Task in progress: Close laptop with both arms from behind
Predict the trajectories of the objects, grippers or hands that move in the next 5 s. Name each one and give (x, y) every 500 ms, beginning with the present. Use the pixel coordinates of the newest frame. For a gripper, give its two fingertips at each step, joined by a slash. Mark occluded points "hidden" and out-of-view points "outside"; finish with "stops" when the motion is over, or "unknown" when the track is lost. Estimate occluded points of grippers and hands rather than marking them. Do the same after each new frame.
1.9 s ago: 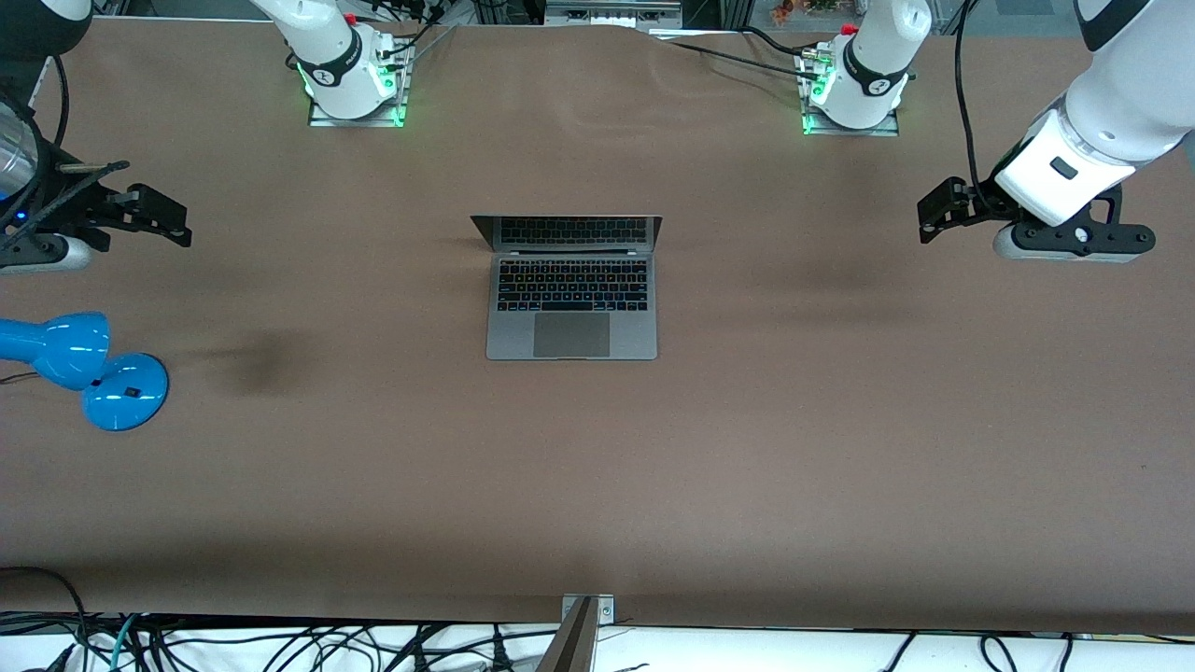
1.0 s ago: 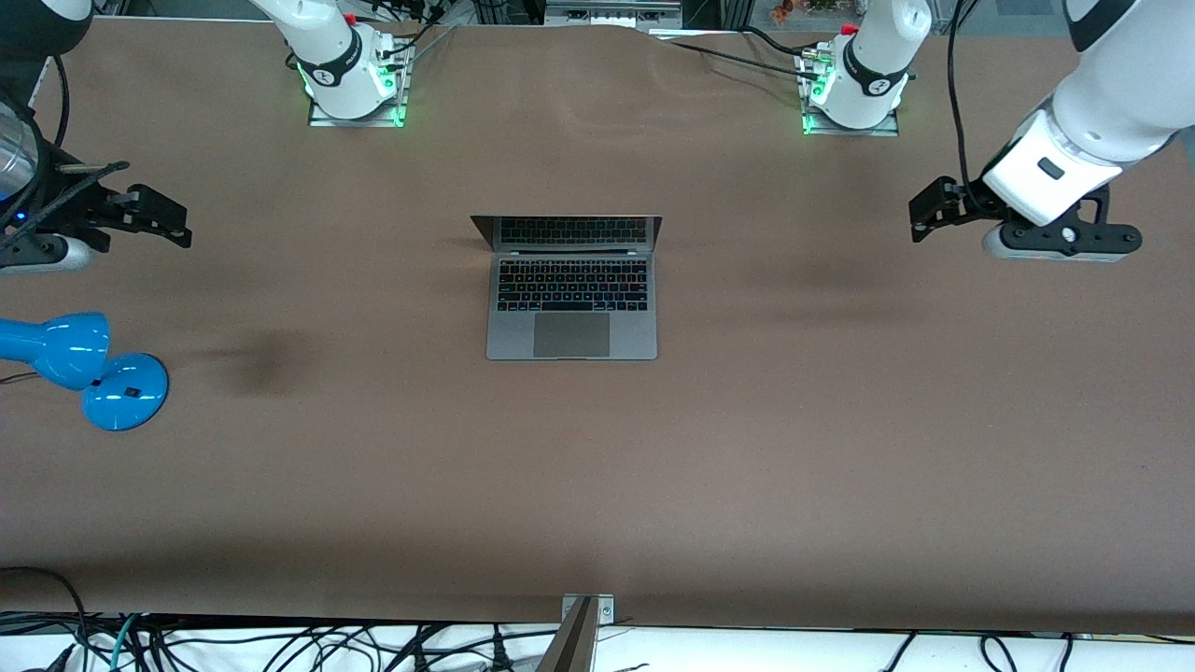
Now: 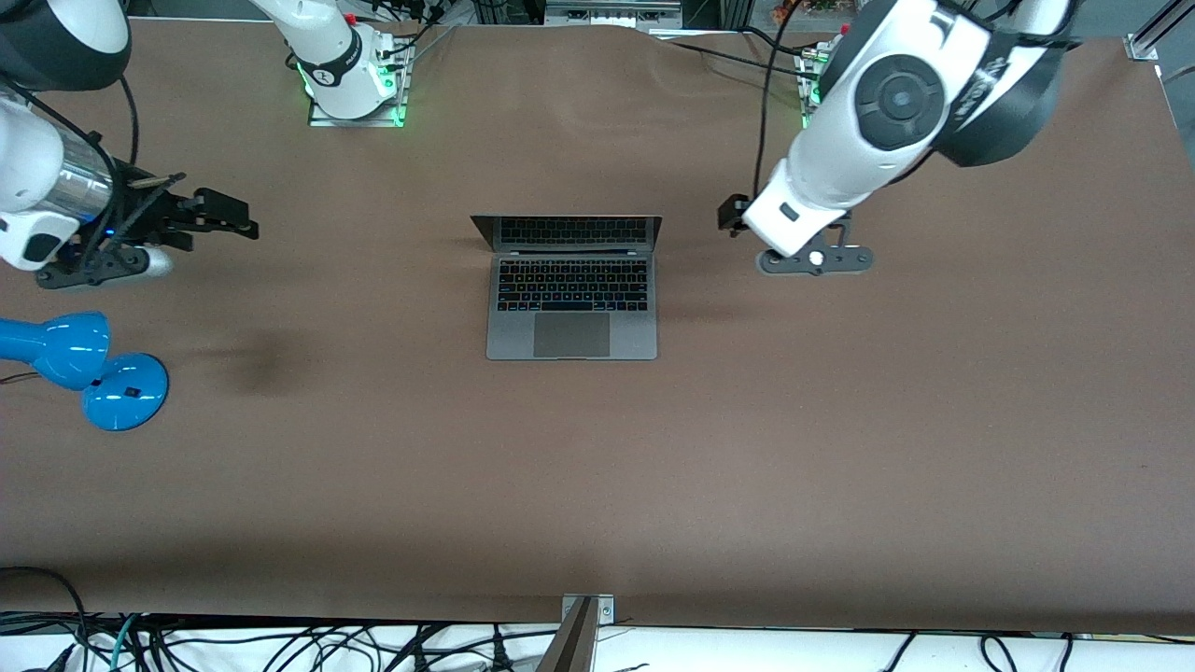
robot's left gripper: (733, 231)/(796, 228) (667, 202)/(727, 195) (634, 169)/(682, 164) (634, 152)/(638, 151) (637, 173)/(637, 173) (636, 212)/(636, 212) (634, 232)/(634, 232) (634, 249)/(635, 249) (634, 261)/(635, 261) (638, 276)/(639, 276) (639, 290)/(639, 290)
robot's right gripper: (195, 244)/(256, 233) (319, 229)/(374, 209) (412, 199)/(440, 194) (461, 175)/(462, 175) (467, 179)/(467, 179) (491, 198)/(492, 198) (498, 219)/(499, 219) (491, 245)/(491, 245) (493, 260)/(494, 260) (490, 284)/(491, 284) (489, 308)/(490, 308)

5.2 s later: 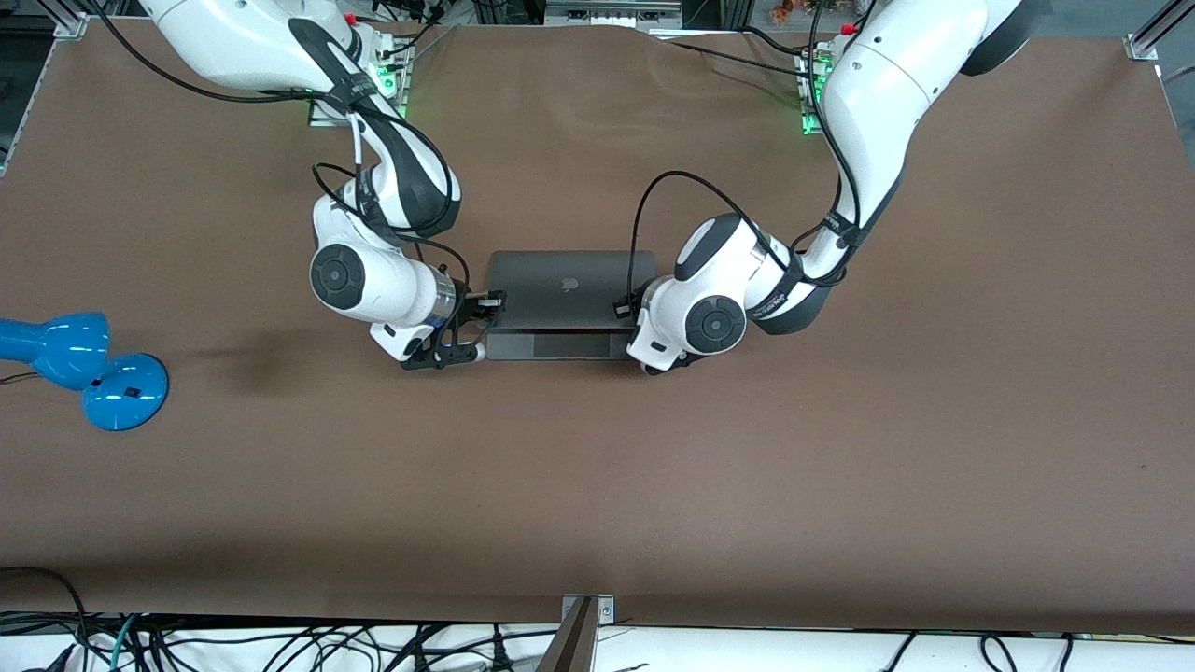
robot's left gripper: (638, 293)/(639, 293) (641, 301)/(641, 301) (641, 307)/(642, 307) (640, 316)/(641, 316) (639, 317)/(641, 317) (629, 331)/(656, 321) (626, 321)/(676, 305) (705, 344)/(760, 328) (757, 339)/(821, 330) (810, 299)/(881, 296) (848, 254)/(917, 252)
robot's right gripper: (492, 317)/(492, 317) (497, 334)/(498, 334) (499, 348)/(499, 348) (500, 351)/(500, 351) (503, 352)/(503, 352) (489, 367)/(513, 363) (429, 357)/(481, 345) (296, 301)/(363, 291) (182, 233)/(261, 232) (135, 224)/(212, 228) (128, 209)/(199, 215)

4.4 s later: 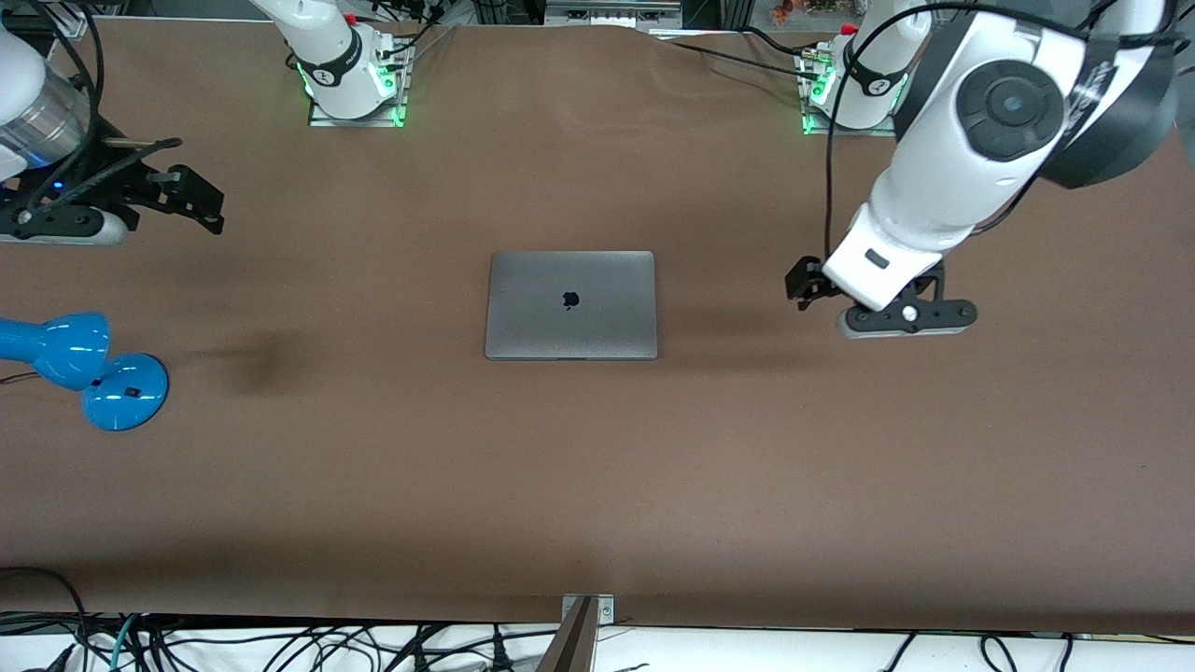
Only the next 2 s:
robot's left gripper: (803, 304)/(873, 300) (848, 257)/(918, 256) (899, 226)/(970, 225) (935, 224)/(1007, 227) (952, 218)/(1025, 222)
robot's right gripper: (139, 224)/(216, 228) (130, 209)/(201, 215) (118, 207)/(189, 214) (105, 206)/(178, 217) (108, 207)/(181, 217)

